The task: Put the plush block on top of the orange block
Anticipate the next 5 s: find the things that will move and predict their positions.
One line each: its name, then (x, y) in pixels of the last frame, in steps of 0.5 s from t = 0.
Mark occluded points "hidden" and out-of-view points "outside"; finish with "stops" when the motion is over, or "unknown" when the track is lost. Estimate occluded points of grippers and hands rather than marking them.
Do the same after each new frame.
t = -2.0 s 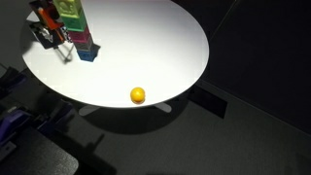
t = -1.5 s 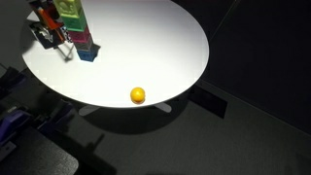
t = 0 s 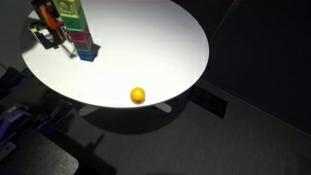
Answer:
multicolored plush block: (50, 12) (47, 4) hidden hidden hidden hidden hidden hidden hidden hidden hidden

